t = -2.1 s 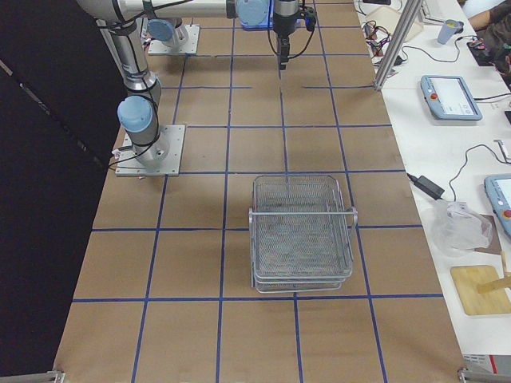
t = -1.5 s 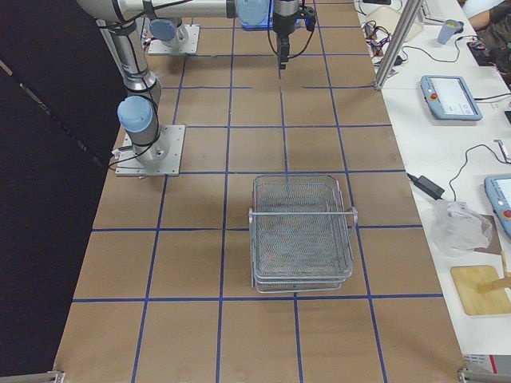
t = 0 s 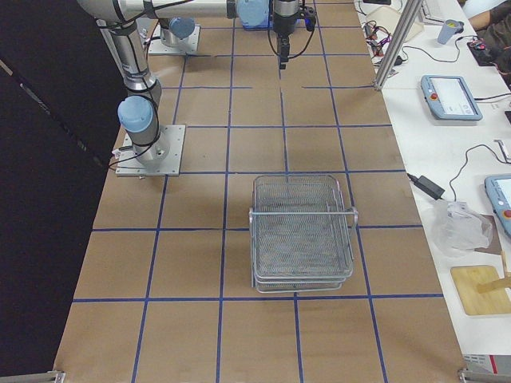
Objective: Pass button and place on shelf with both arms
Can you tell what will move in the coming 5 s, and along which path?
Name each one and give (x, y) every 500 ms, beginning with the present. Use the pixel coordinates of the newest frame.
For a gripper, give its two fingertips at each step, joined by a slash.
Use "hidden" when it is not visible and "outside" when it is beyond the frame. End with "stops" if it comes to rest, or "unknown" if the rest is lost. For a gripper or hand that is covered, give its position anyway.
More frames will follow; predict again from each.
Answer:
right gripper: (283, 69)/(282, 54) (283, 69)/(282, 54) (283, 69)/(282, 55) (286, 71)/(282, 56) (293, 78)/(281, 62) (298, 78)/(278, 64) (297, 62)/(270, 55) (294, 47)/(265, 47) (294, 40)/(265, 41) (295, 35)/(267, 36) (297, 35)/(269, 36)

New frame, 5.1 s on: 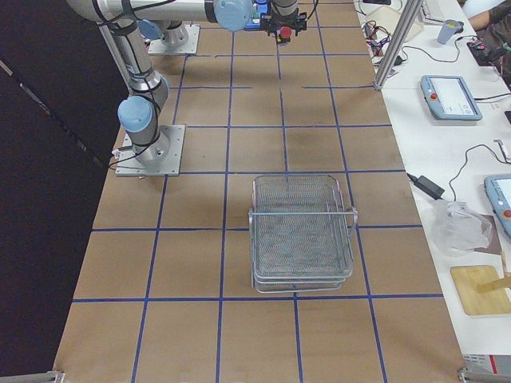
red push button: (283, 35) (283, 36) (283, 37) (283, 37) (283, 39) (285, 45) (295, 84) (304, 141) (301, 168) (297, 196) (297, 199)
right gripper: (297, 35)/(269, 36) (298, 36)/(270, 36) (296, 37)/(271, 37) (292, 37)/(275, 37) (291, 40)/(279, 40) (292, 46)/(280, 46) (302, 85)/(289, 85) (312, 142)/(298, 139) (311, 170)/(292, 164) (309, 198)/(286, 189) (301, 152)/(282, 140)
left gripper: (283, 37)/(283, 33) (283, 38)/(283, 34) (283, 40)/(283, 34) (283, 41)/(283, 33) (283, 41)/(283, 32) outside outside (272, 22)/(296, 21) outside outside outside

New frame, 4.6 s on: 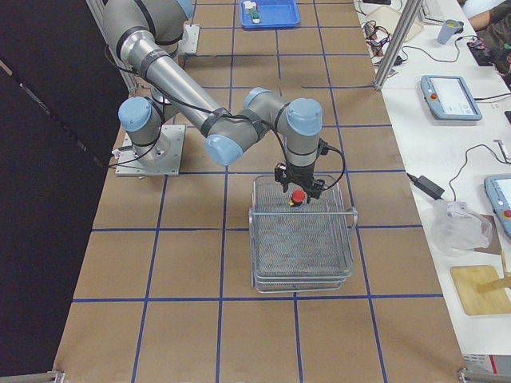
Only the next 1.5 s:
right gripper: (309, 201)/(285, 191) (300, 147)/(282, 134) (291, 92)/(279, 77) (276, 67)/(274, 53)

